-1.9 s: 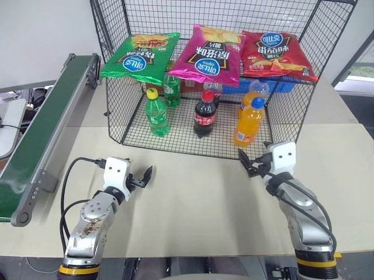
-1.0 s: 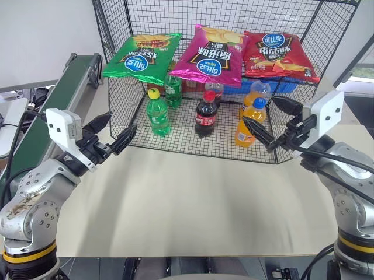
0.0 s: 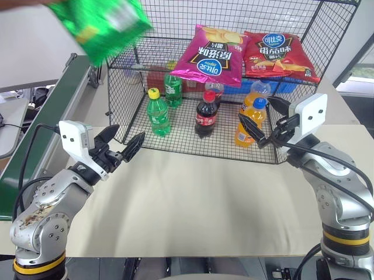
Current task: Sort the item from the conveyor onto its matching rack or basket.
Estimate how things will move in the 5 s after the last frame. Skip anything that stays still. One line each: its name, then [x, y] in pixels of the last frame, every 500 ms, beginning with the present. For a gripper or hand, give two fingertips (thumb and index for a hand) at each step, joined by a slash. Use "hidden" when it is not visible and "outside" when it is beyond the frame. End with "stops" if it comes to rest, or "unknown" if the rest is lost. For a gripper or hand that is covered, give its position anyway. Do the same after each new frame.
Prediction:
green chip bag: [100, 21] [54, 41] [77, 69] [69, 89] [58, 109] [47, 129] [41, 142] [36, 150] [35, 145] [33, 133] [99, 53]
left gripper: [119, 125]/[145, 132] [103, 134]/[129, 140] [99, 138]/[126, 143] [92, 141]/[116, 145] [57, 159]/[67, 151] [21, 176]/[18, 157] [18, 175]/[15, 158] [16, 174]/[15, 170] [12, 163]/[11, 159] [6, 135]/[5, 130] outside
right gripper: [238, 114]/[267, 97] [230, 109]/[258, 91] [225, 108]/[252, 88] [222, 106]/[246, 84] [207, 106]/[228, 79] [193, 106]/[210, 74] [192, 112]/[206, 76] [192, 115]/[204, 77] [192, 113]/[204, 75] [191, 108]/[204, 70] [194, 92]/[211, 55]
human hand: [63, 0]/[65, 2] [31, 29]/[42, 38] [57, 69]/[64, 78] outside outside outside outside outside outside outside outside

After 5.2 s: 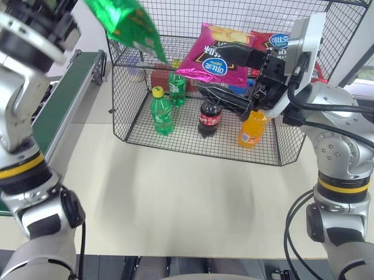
green chip bag: [125, 21] [136, 31] [136, 28] [134, 24] [147, 15] [146, 29] [145, 43] [144, 56] [146, 66] [152, 60] [146, 56]
left gripper: outside outside outside outside outside outside outside [131, 63]/[131, 59] [128, 81]/[128, 77] [138, 71]/[138, 67] [137, 64]/[137, 60]
right gripper: [196, 85]/[214, 49] [193, 81]/[216, 44] [193, 81]/[216, 43] [194, 84]/[216, 47] [196, 79]/[220, 45] [198, 76]/[223, 43] [200, 72]/[226, 40] [202, 69]/[229, 38] [201, 69]/[229, 38] [201, 64]/[229, 34] [205, 70]/[234, 40]

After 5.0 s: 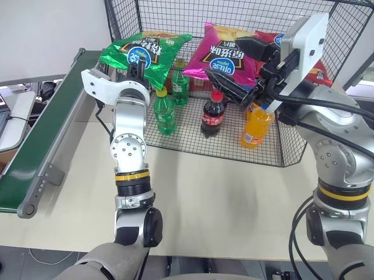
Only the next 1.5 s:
left gripper: [137, 64]/[137, 60] [140, 64]/[138, 55] [147, 74]/[149, 59] [155, 83]/[163, 65]

